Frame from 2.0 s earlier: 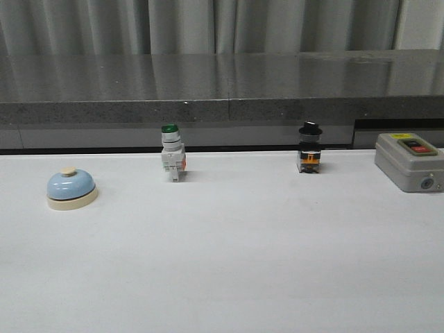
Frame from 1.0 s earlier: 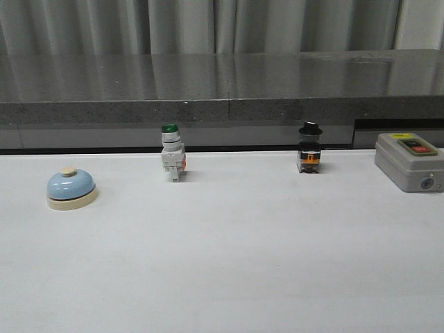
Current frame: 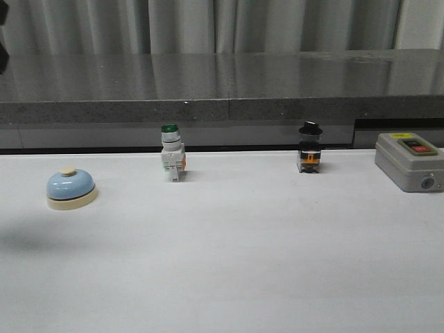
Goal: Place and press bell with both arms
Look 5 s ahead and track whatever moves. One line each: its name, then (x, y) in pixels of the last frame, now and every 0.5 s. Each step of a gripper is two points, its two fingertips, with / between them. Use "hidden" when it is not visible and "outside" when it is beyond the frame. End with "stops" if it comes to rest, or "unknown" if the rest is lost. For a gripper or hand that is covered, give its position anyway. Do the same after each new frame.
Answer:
blue bell with cream base: (71, 189) (71, 189) (70, 189) (76, 179) (179, 173) (229, 200) (236, 220) (237, 226) stops
robot's left gripper: outside (32, 147)/(76, 145) (50, 202)/(93, 200) (57, 195)/(89, 196) (156, 174)/(187, 182) (220, 213)/(255, 224) (218, 214)/(258, 226) (225, 133)/(244, 135) (44, 23)/(44, 23) outside outside

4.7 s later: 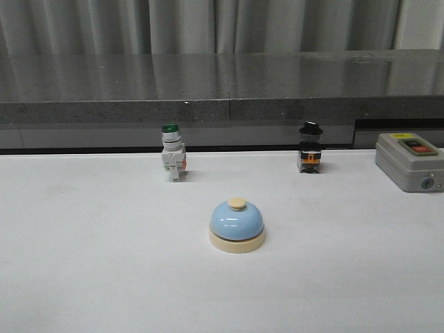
robot's right gripper: outside outside outside outside outside outside outside outside outside (406, 50)/(406, 50) (250, 108)/(250, 108)

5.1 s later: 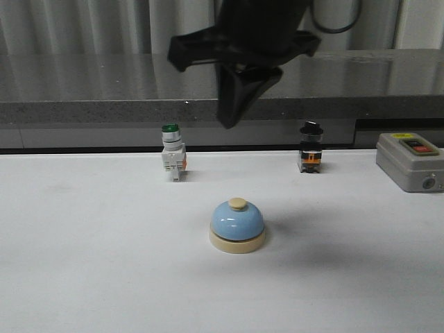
robot's right gripper: (227, 123)/(227, 123) (203, 178)/(203, 178) (227, 199)/(227, 199) (223, 168)/(223, 168) (335, 83)/(335, 83) outside outside outside outside outside outside

